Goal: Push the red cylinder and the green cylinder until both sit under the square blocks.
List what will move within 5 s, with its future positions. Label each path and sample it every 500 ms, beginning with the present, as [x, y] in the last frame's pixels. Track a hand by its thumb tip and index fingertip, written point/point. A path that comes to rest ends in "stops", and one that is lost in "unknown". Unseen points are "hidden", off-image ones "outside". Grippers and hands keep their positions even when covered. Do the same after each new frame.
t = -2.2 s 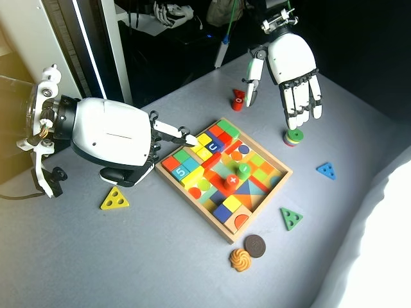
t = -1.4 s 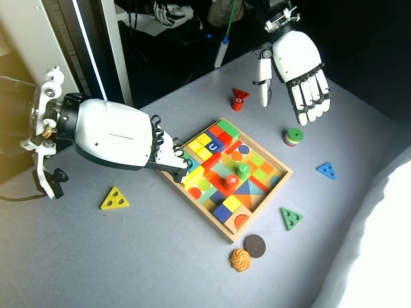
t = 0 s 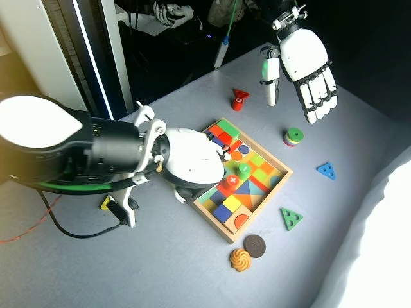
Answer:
left robot hand: [202, 164]/[229, 157] [216, 169]/[237, 169] [224, 172]/[241, 176] [223, 173]/[239, 179] [219, 175]/[235, 180] [214, 176]/[232, 180] [211, 177]/[230, 180] [213, 177]/[232, 179] [215, 177]/[233, 179] [212, 178]/[230, 180] [207, 179]/[225, 182]

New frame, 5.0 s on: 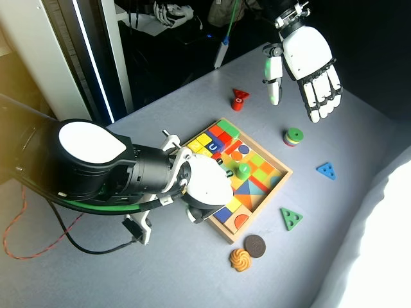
red cylinder with plus sign: hidden hidden [207, 184] [207, 184] [206, 184] [201, 189] [195, 189] hidden hidden [194, 189] hidden
left robot hand: [207, 179]/[225, 182] [192, 175]/[213, 178] [184, 178]/[208, 181] [187, 176]/[210, 179] [185, 177]/[208, 181] [175, 183]/[202, 186] [169, 183]/[196, 186] [183, 173]/[204, 176] [213, 170]/[229, 173] [239, 169]/[254, 170] [247, 162]/[260, 163]

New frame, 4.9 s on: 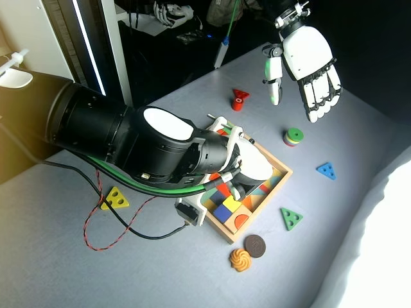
left robot hand: [247, 162]/[261, 162] [245, 163]/[257, 164] [241, 165]/[253, 167] [237, 169]/[248, 170] [229, 172]/[241, 173] [221, 174]/[234, 175] [212, 177]/[227, 178] [203, 179]/[219, 180] [195, 180]/[214, 180] [191, 179]/[211, 179] [189, 180]/[209, 180]

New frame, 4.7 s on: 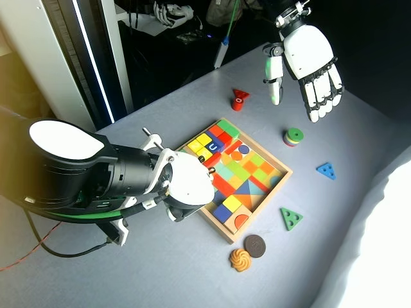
left robot hand: [190, 179]/[211, 179] [187, 181]/[209, 180] [192, 177]/[210, 178] [196, 172]/[212, 176] [199, 170]/[214, 175] [211, 178]/[223, 182] [219, 182]/[228, 186] [217, 183]/[226, 187] [212, 184]/[222, 187] [208, 185]/[218, 187] [207, 185]/[216, 187]

